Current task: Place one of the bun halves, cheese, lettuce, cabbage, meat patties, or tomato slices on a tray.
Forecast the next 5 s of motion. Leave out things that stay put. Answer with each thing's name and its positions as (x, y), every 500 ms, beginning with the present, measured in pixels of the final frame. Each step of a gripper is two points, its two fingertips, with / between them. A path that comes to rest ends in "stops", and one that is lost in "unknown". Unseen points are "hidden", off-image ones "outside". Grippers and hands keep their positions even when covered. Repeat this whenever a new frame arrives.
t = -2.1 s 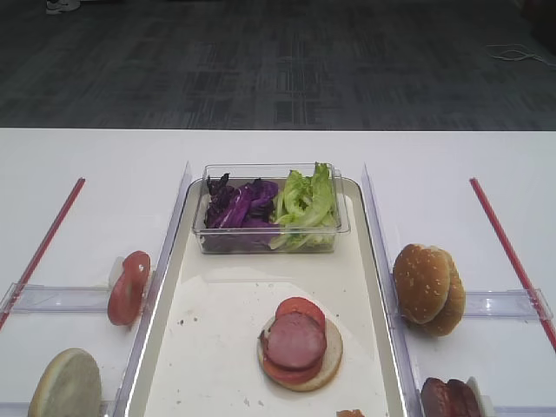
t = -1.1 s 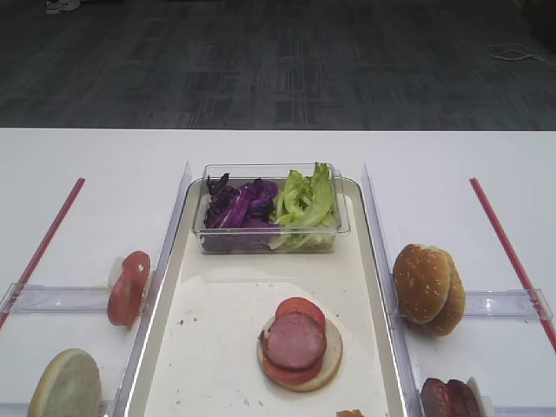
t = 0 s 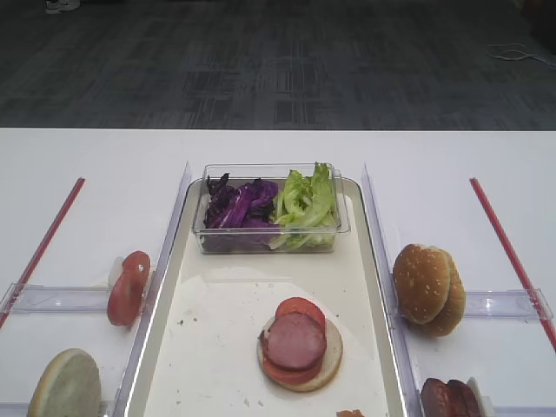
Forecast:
black robot gripper: outside outside (0, 116)/(26, 114) (18, 133)/(58, 132) (30, 142)/(79, 142) (60, 144)/(109, 144) (110, 144)/(157, 145) (162, 150)/(208, 151) (200, 170)/(244, 172) (214, 187)/(255, 190) (218, 206)/(255, 208)

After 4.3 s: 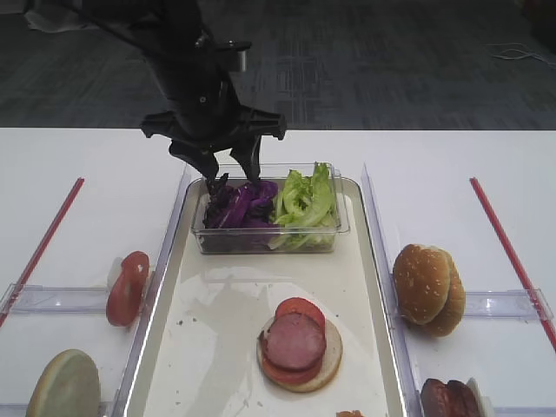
purple cabbage strip: (234, 210) (234, 210) (233, 210) (232, 211) (230, 212) (227, 202) (224, 194) (227, 174) (252, 174) (275, 169) (269, 200)
black robot gripper: (213, 180)/(255, 183) (217, 199)/(255, 201) (220, 213)/(251, 214) (222, 217)/(244, 218) (223, 222)/(236, 222) (223, 213)/(233, 213) (221, 205)/(231, 205) (226, 184)/(237, 184) (252, 183)/(263, 182) (278, 181)/(290, 181) (274, 215)/(287, 215)

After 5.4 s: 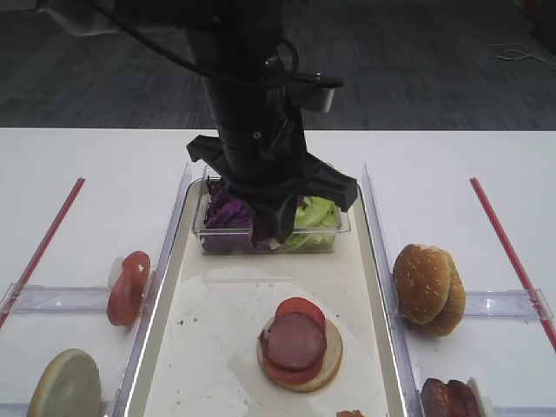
purple cabbage strip: (263, 226) (267, 284) (271, 319) (281, 322) (283, 327) (283, 330) (282, 333) (281, 338) (281, 342) (281, 339) (281, 337)
black robot gripper: (268, 242)/(281, 242) (273, 302)/(286, 304) (275, 333)/(289, 337) (285, 334)/(298, 338) (285, 337)/(299, 342) (285, 340)/(298, 344) (283, 342)/(296, 346) (279, 339)/(302, 349) (273, 332)/(307, 349) (266, 320)/(307, 343) (260, 308)/(307, 337)

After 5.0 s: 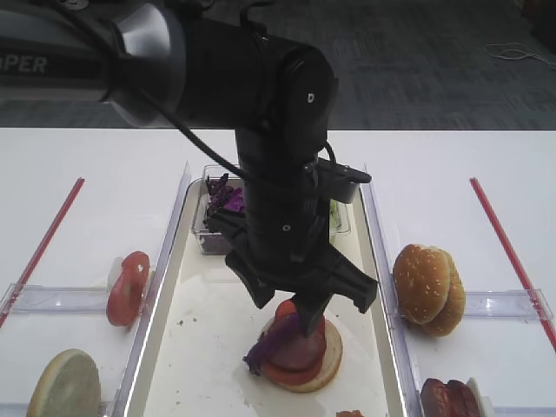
black robot gripper: (260, 308)/(307, 337) (239, 284)/(287, 307) (219, 260)/(267, 278) (184, 225)/(233, 237) (131, 193)/(181, 199) (78, 177)/(127, 180) (15, 166)/(67, 168) (1, 157)/(51, 159) (0, 165)/(25, 167) outside outside

